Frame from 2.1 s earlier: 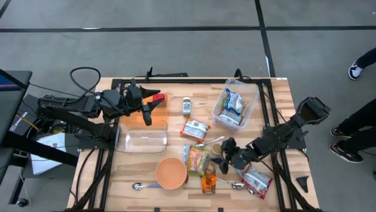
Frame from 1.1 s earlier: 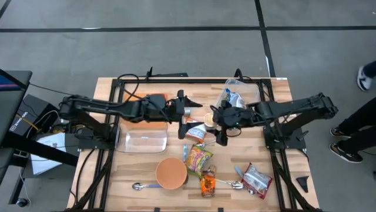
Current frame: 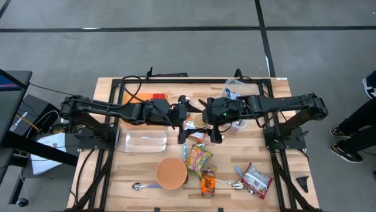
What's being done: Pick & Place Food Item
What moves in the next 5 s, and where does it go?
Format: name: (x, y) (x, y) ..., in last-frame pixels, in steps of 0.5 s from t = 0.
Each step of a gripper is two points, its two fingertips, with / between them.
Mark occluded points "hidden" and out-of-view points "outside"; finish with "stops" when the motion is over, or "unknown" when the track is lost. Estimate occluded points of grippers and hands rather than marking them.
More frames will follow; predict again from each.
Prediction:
spice jar with tan lid: (200, 122) (200, 120) (199, 120) (183, 111) (166, 104) (148, 100) (138, 98) (141, 97) (146, 97) stops
robot's left gripper: (203, 113)/(204, 130) (205, 114)/(205, 127) (202, 114)/(203, 127) (189, 105)/(193, 117) (162, 97)/(170, 105) (142, 92)/(151, 97) (134, 92)/(144, 94) (135, 92)/(144, 94) (141, 91)/(150, 92) stops
robot's right gripper: (198, 132)/(198, 119) (198, 131)/(197, 118) (198, 129)/(197, 112) (209, 131)/(210, 115) (211, 131)/(213, 116) (214, 129)/(216, 114) (218, 121)/(222, 107) stops

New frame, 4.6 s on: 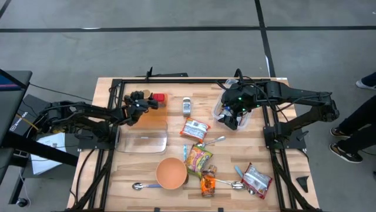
robot's left gripper: (142, 91)/(152, 93) (142, 91)/(152, 92) (144, 87)/(154, 88) (140, 80)/(150, 82) (146, 78)/(152, 83) (151, 76)/(155, 82) (160, 78)/(163, 86) (172, 76)/(175, 87) (176, 78)/(178, 90) (178, 89)/(178, 103) (175, 90)/(178, 104)
robot's right gripper: (218, 121)/(222, 107) (218, 121)/(222, 107) (218, 121)/(222, 107) (218, 120)/(222, 106) (218, 116)/(223, 102) (218, 115)/(223, 101) (220, 116)/(224, 101) (222, 118)/(226, 103) (230, 131)/(234, 116) (236, 148)/(242, 134) (251, 166)/(258, 151)

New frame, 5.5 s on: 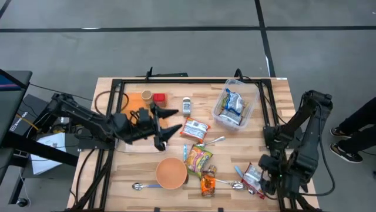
dark red and silver snack bag: (257, 181) (257, 181) (255, 179) (252, 178) (246, 158) (236, 126) (230, 107) (231, 109) (231, 111) (231, 113) (231, 115)
robot's left gripper: (179, 110)/(182, 124) (188, 124)/(191, 137) (188, 123)/(190, 137) (188, 123)/(190, 137) (187, 122)/(190, 136) (170, 104)/(174, 119) (157, 93)/(161, 108) (159, 86)/(165, 99) (158, 82)/(165, 95) stops
robot's right gripper: (260, 184)/(265, 169) (258, 185)/(264, 173) (255, 184)/(260, 174) (255, 181)/(255, 181) (249, 161)/(249, 161) (235, 117)/(235, 116) (235, 92)/(235, 92) (233, 102)/(233, 102) (231, 111)/(231, 111) (230, 114)/(231, 111) (230, 112)/(232, 107)

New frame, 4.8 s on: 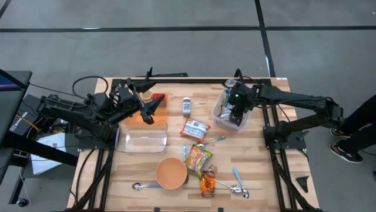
robot's right gripper: (230, 114)/(232, 109) (230, 116)/(230, 115) (230, 104)/(230, 104) (233, 106)/(234, 106) (232, 103)/(235, 102) (231, 106)/(236, 104) (234, 102)/(234, 102) (240, 98)/(240, 98) (240, 96)/(240, 96) (240, 98)/(240, 98) (244, 100)/(243, 98)

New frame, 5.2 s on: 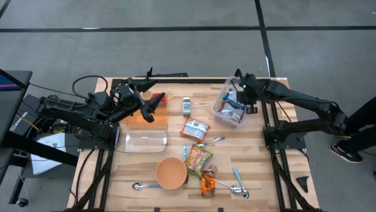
robot's left gripper: (158, 81)/(165, 93) (158, 81)/(165, 92) (162, 86)/(168, 99) (167, 94)/(170, 108) (164, 89)/(169, 101) (178, 100)/(182, 112) (178, 116)/(178, 131) (176, 122)/(176, 137) stops
robot's right gripper: (243, 97)/(243, 93) (236, 100)/(238, 97) (242, 113)/(243, 111) (244, 133)/(246, 131) (251, 167)/(253, 164) (250, 191)/(253, 189) (235, 194)/(242, 191) (241, 192)/(247, 190) (237, 192)/(242, 190) (235, 195)/(240, 193) (236, 197)/(237, 197)

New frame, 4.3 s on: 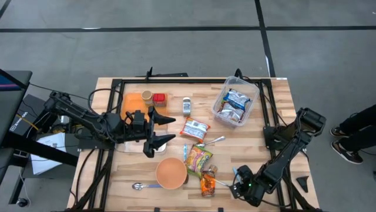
spoon with orange handle: (223, 183) (222, 181) (221, 180) (218, 174) (204, 155) (192, 139) (191, 137) (190, 137) (187, 128) (170, 124) (158, 126)
robot's left gripper: (176, 121)/(175, 136) (176, 121)/(175, 136) (176, 121)/(175, 136) (176, 121)/(175, 136) (177, 125)/(176, 140) (179, 126)/(178, 141) (178, 122)/(178, 137) (179, 128)/(179, 130) (176, 121)/(176, 121) (159, 114)/(159, 114) (145, 118)/(145, 118)
robot's right gripper: (237, 192)/(242, 190) (234, 197)/(237, 196) (237, 196)/(237, 195) (233, 184)/(233, 184) (219, 152)/(219, 152) (208, 146)/(208, 146) (207, 145)/(207, 145) (207, 144)/(207, 144) (206, 142)/(209, 139) (211, 142)/(218, 136) (211, 141)/(218, 136)

